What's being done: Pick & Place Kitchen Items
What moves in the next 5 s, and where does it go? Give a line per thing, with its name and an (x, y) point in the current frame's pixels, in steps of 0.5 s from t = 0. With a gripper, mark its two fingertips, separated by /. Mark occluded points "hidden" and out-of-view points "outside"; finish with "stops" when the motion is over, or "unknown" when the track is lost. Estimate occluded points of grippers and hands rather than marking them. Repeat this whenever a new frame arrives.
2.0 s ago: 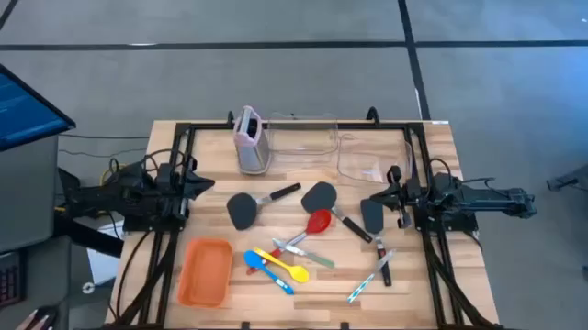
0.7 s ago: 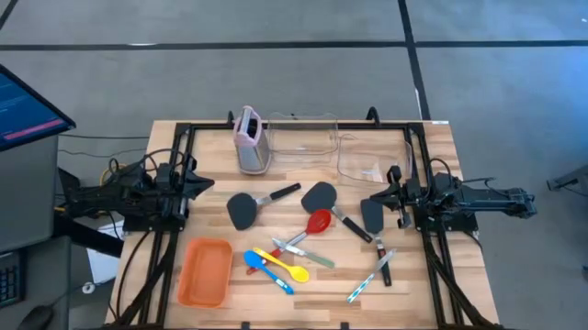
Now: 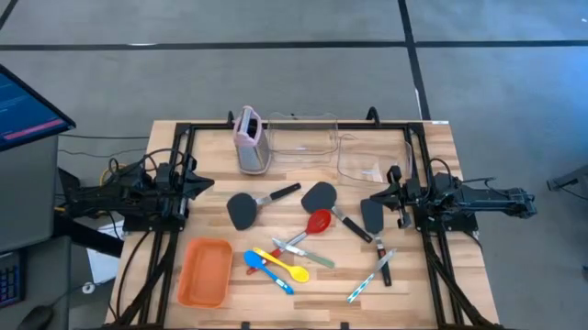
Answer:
robot's left gripper: (216, 182)/(216, 182) (215, 182)/(215, 182) (215, 182)/(215, 182) (215, 181)/(215, 181) (214, 181)/(214, 181) (213, 180)/(213, 180) (236, 181)/(236, 181) (257, 184)/(257, 184) (255, 192)/(255, 192) (276, 197)/(276, 197) (275, 183)/(275, 183)

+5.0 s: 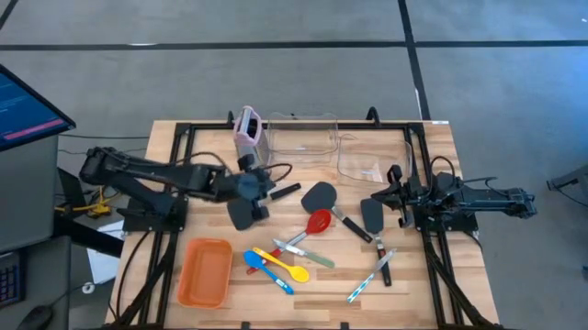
wide black spatula: (256, 204) (256, 204) (256, 204) (256, 204) (256, 204) (255, 204) (254, 204) (254, 204) (258, 198) (265, 186) (268, 180)
robot's left gripper: (275, 183)/(275, 183) (265, 191)/(265, 191) (265, 192)/(266, 195) (260, 191)/(264, 199) (259, 194)/(263, 202) (261, 199)/(264, 207) (263, 201)/(264, 204) (264, 201)/(265, 203) (268, 194)/(268, 195) (265, 180)/(265, 182) (266, 179)/(266, 181)

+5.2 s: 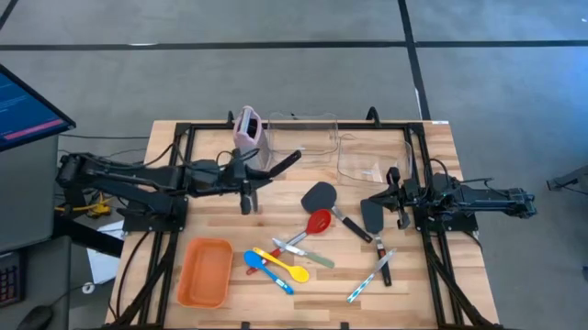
wide black spatula: (269, 178) (288, 180) (311, 180) (331, 171) (334, 167) (334, 167) (336, 170) (337, 172) (338, 173) stops
robot's left gripper: (272, 176)/(273, 178) (290, 181)/(291, 183) (313, 178)/(313, 180) (333, 165)/(334, 167) (334, 164)/(334, 166) (334, 164)/(334, 166) (335, 167)/(335, 169) (336, 172)/(336, 174) stops
robot's right gripper: (370, 199)/(370, 198) (370, 198)/(370, 198) (379, 191)/(379, 190) (383, 185)/(383, 185) (372, 183)/(372, 183) (364, 186)/(364, 186) (354, 178)/(354, 178) (345, 187)/(346, 178) (341, 184)/(343, 168) (329, 178)/(331, 168) (330, 176)/(331, 169)

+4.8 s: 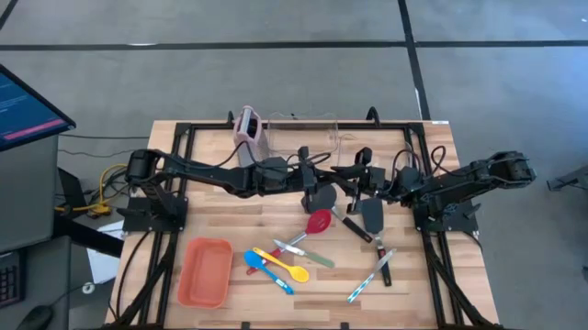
wide black spatula: (339, 176) (339, 176) (339, 176) (341, 175) (350, 165) (362, 155) (367, 154) (373, 153) (374, 157) (372, 159) (370, 160)
robot's left gripper: (336, 175)/(337, 177) (336, 174)/(337, 178) (336, 174)/(337, 178) (336, 172)/(336, 176) (330, 161)/(331, 165) (288, 161)/(289, 165) (272, 166)/(273, 171) stops
robot's right gripper: (330, 176)/(331, 170) (330, 175)/(331, 170) (330, 175)/(331, 170) (331, 172)/(332, 168) (339, 166)/(340, 162) (363, 141)/(366, 138) (363, 131)/(367, 128) (361, 133)/(364, 131) (360, 145)/(362, 143) (355, 147)/(363, 139) (350, 147)/(354, 139)

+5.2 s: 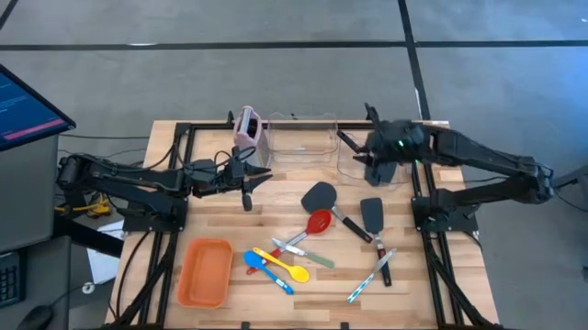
robot's left gripper: (272, 170)/(273, 174) (272, 176)/(273, 180) (272, 199)/(272, 203) (272, 202)/(272, 206) (288, 213)/(288, 213) (307, 226)/(307, 227) (297, 257)/(297, 257) (291, 270)/(291, 271) (290, 263)/(288, 267) (284, 259)/(282, 266) (283, 259)/(281, 266)
robot's right gripper: (353, 158)/(354, 153) (352, 182)/(352, 182) (344, 202)/(344, 202) (341, 205)/(341, 205) (342, 204)/(342, 204) stops

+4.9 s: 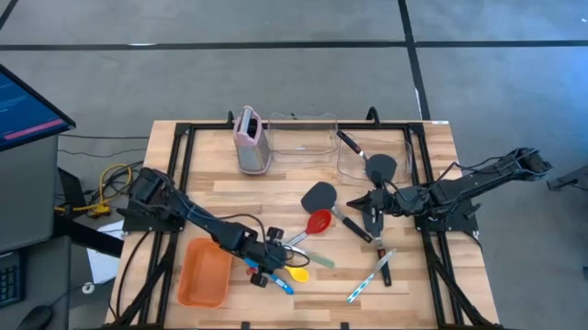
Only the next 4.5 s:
yellow spoon: (287, 267) (287, 266) (289, 262) (288, 245) (283, 223) (297, 191) (308, 158) (314, 137) (318, 124) (314, 123)
robot's left gripper: (283, 259)/(281, 266) (283, 261)/(281, 265) (283, 262)/(283, 263) (285, 244)/(285, 245) (279, 222)/(279, 222) (293, 192)/(293, 192) (305, 157)/(306, 157) (309, 134)/(309, 134) (315, 124)/(315, 124) (308, 125)/(308, 125)

